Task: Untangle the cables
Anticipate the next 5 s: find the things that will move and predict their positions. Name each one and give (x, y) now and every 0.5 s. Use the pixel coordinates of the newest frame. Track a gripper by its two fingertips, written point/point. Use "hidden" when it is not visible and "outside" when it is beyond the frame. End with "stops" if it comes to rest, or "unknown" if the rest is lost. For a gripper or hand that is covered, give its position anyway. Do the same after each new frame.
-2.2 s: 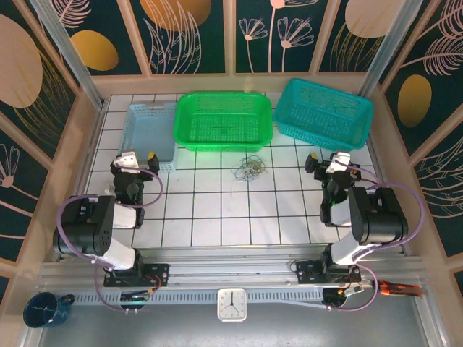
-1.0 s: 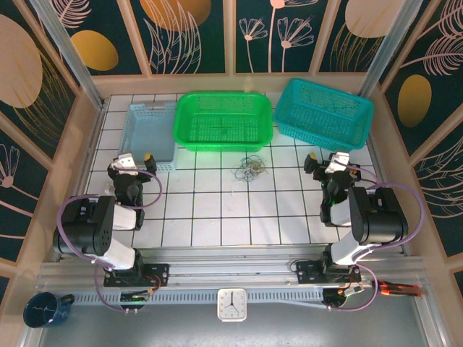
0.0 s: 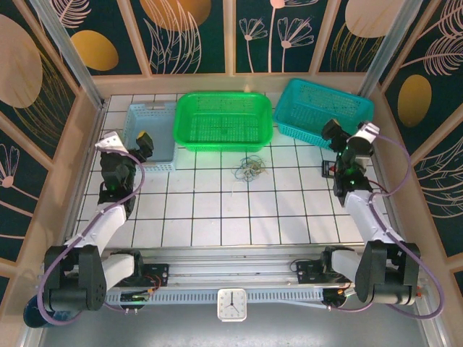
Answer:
light blue basket: (148, 136) (148, 136) (148, 135) (146, 133) (143, 129) stops
white cable: (246, 173) (246, 173) (246, 173) (246, 173) (246, 173) (246, 173) (243, 176) (240, 180) (238, 183) (236, 183) (231, 184)
blue cable: (247, 169) (247, 169) (247, 169) (247, 169) (247, 169) (247, 169) (244, 173) (241, 177) (238, 180) (237, 181) (234, 182)
yellow cable: (253, 168) (253, 168) (253, 168) (253, 168) (253, 168) (253, 168) (251, 172) (248, 175) (246, 178) (244, 179) (240, 181)
black cable: (251, 166) (251, 166) (251, 166) (251, 166) (251, 166) (251, 166) hidden hidden hidden (245, 177) hidden
robot's left gripper: (117, 141)/(141, 133) (148, 146)/(167, 137) (173, 160)/(190, 152) (176, 158)/(192, 150) (170, 150)/(189, 143) (168, 145)/(188, 139) (164, 136)/(184, 131) (170, 142)/(188, 136) (171, 148)/(188, 141) (173, 151)/(190, 143) (174, 153)/(190, 145)
robot's right gripper: (335, 122)/(357, 136) (300, 124)/(319, 133) (266, 142)/(284, 149) (258, 133)/(275, 141) (251, 128)/(266, 138) (255, 129)/(271, 137) (253, 150)/(271, 156) (228, 168)/(244, 170) (231, 161)/(248, 163) (241, 164)/(258, 168) (229, 176)/(244, 178)

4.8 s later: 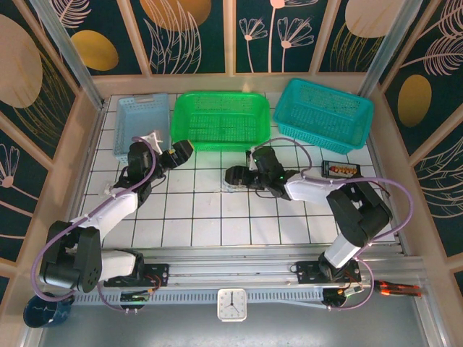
white cable: (233, 184) (229, 185) hidden hidden hidden (225, 183) (226, 178) (224, 174) stops
blue cable: (234, 181) (233, 182) hidden hidden hidden hidden (229, 180) (222, 181) (214, 185) stops
yellow cable: (242, 180) (238, 183) hidden hidden hidden hidden (233, 182) (228, 181) (222, 183) stops
black cable: hidden (237, 180) hidden hidden hidden hidden (232, 180) (226, 179) (221, 180) stops
robot's left gripper: (174, 152)/(190, 144) (173, 156)/(189, 147) (164, 156)/(179, 143) (160, 157)/(175, 144) (162, 161)/(176, 147) (164, 160)/(178, 147) (170, 161)/(185, 152) (180, 168)/(196, 162) (191, 173)/(210, 174) (206, 166)/(224, 173) (218, 166)/(231, 172)
robot's right gripper: (227, 176)/(243, 179) (221, 170)/(234, 167) (202, 186)/(213, 179) (206, 190)/(216, 183) (209, 186)/(210, 185) (208, 177)/(208, 176) (217, 154)/(217, 154) (216, 140)/(216, 140) (219, 143)/(219, 143) (219, 144)/(219, 144) (215, 146)/(215, 146)

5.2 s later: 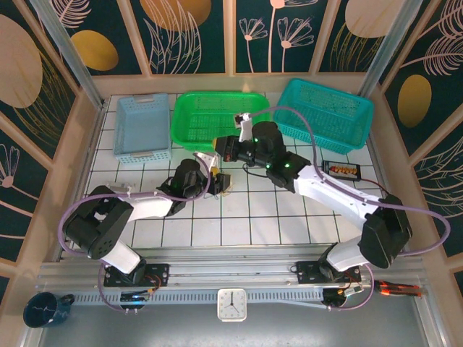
teal basket: (323, 115) (323, 115) (323, 115) (323, 115) (323, 115) (323, 115) (323, 115) (323, 115) (322, 116) (321, 120) (319, 124)
white cable: (224, 174) (220, 166) (230, 147) (260, 120) (290, 96) (295, 96) (301, 95) (299, 113) (298, 123) (297, 127) (297, 131)
blue cable: (217, 187) (216, 190) (214, 192) (212, 196) (210, 199) stops
yellow cable: (224, 186) (221, 188) (219, 187) (218, 188) (218, 190) stops
robot's left gripper: (218, 171)/(229, 175) (214, 181)/(224, 184) (214, 183)/(223, 187) (213, 185)/(222, 189) (212, 187)/(222, 190) (211, 174)/(229, 180) (214, 161)/(233, 166) (216, 154)/(235, 159) (214, 155)/(233, 160) stops
robot's right gripper: (214, 142)/(214, 142) (222, 124)/(222, 124) (247, 90)/(247, 90) (265, 67)/(265, 67) (314, 30)/(314, 30) (323, 29)/(323, 29) (317, 29)/(317, 29) (313, 75)/(313, 75) (304, 112)/(304, 112) (296, 127)/(296, 127) (300, 114)/(301, 114)

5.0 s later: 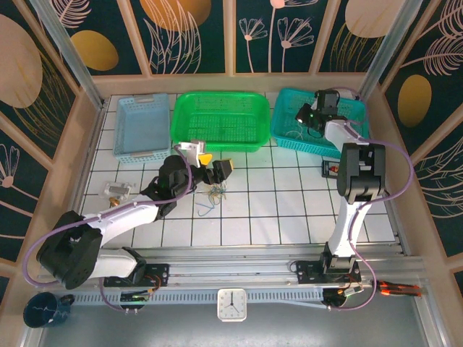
blue cable: (208, 200) (208, 200) (208, 200) (208, 200) (208, 200) (208, 200) (208, 200) (222, 187) (227, 182) (226, 180) (225, 179)
yellow cable: (216, 192) (216, 192) (216, 192) (216, 192) (216, 192) (216, 192) (216, 192) (227, 178) (236, 175) stops
black cable: (218, 187) (218, 187) (218, 187) (218, 187) (218, 187) (217, 186) (216, 186) (225, 173) (233, 171) stops
robot's left gripper: (212, 156)/(231, 160) (208, 157)/(227, 161) (197, 156)/(216, 154) (189, 158)/(207, 153) (187, 164)/(205, 158) (185, 164)/(203, 157) (184, 164)/(202, 157) (184, 164)/(202, 157) (186, 166)/(204, 159) (193, 175)/(206, 168) (206, 176)/(212, 172)
robot's right gripper: (300, 115)/(300, 115) (305, 100)/(314, 106) (260, 134)/(270, 136) (230, 163)/(240, 163) (219, 182)/(228, 182) (213, 200)/(221, 197) (209, 204)/(217, 201) (227, 190)/(227, 190) (231, 186)/(231, 186) (229, 179)/(229, 179) (228, 180)/(228, 180)

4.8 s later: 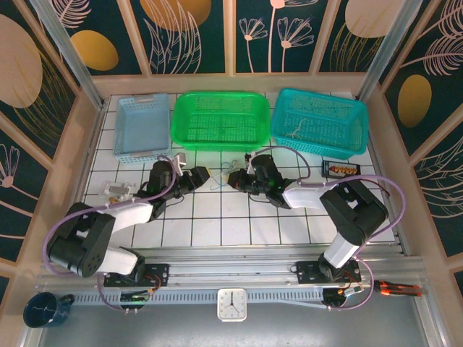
blue cable: (225, 179) (225, 179) (225, 179) (225, 177) (225, 175) (225, 174) (225, 174) (225, 173) (225, 167) (224, 159) (222, 152)
robot's left gripper: (201, 177)/(209, 172) (210, 174)/(213, 171) (212, 171)/(213, 171) (212, 166)/(212, 166) (212, 159)/(212, 159) (212, 158)/(212, 158) (212, 158)/(212, 158) (213, 153)/(213, 153) (213, 146)/(213, 146) (210, 123)/(210, 123) (207, 107)/(207, 107)
robot's right gripper: (228, 180)/(228, 180) (227, 180)/(228, 180) (227, 180)/(227, 180) (230, 178)/(236, 180) (222, 168)/(232, 166) (214, 170)/(223, 167) (218, 170)/(227, 167) (213, 172)/(222, 169) (222, 171)/(229, 170) (224, 177)/(231, 176) (224, 179)/(233, 178)

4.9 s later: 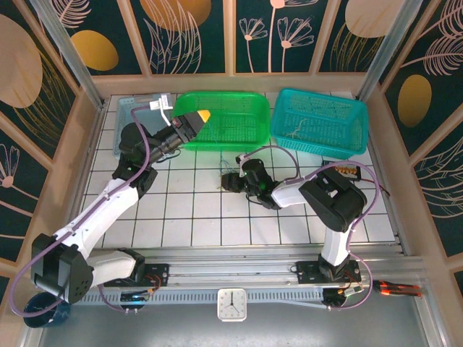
blue cable: (222, 154) (219, 144) (218, 140) (217, 141) (215, 140) (213, 139) (209, 131) (207, 128) (203, 123) (185, 95) (155, 99)
robot's left gripper: (208, 112)/(208, 112) (203, 91)/(203, 91) (199, 81)/(199, 81) (203, 92)/(203, 92) (204, 95)/(204, 95) (203, 92)/(203, 92) (190, 56)/(190, 56) (182, 41)/(182, 41) (179, 29)/(179, 29) (161, 2)/(161, 2) (110, 0)/(110, 0)
robot's right gripper: (224, 178)/(232, 178) (223, 178)/(233, 177) (222, 178)/(232, 177) (221, 180)/(232, 179) (219, 167)/(230, 164) (210, 171)/(221, 168) (217, 177)/(225, 176) (220, 181)/(230, 180) (220, 181)/(231, 181) (220, 179)/(231, 178) (219, 174)/(231, 172)

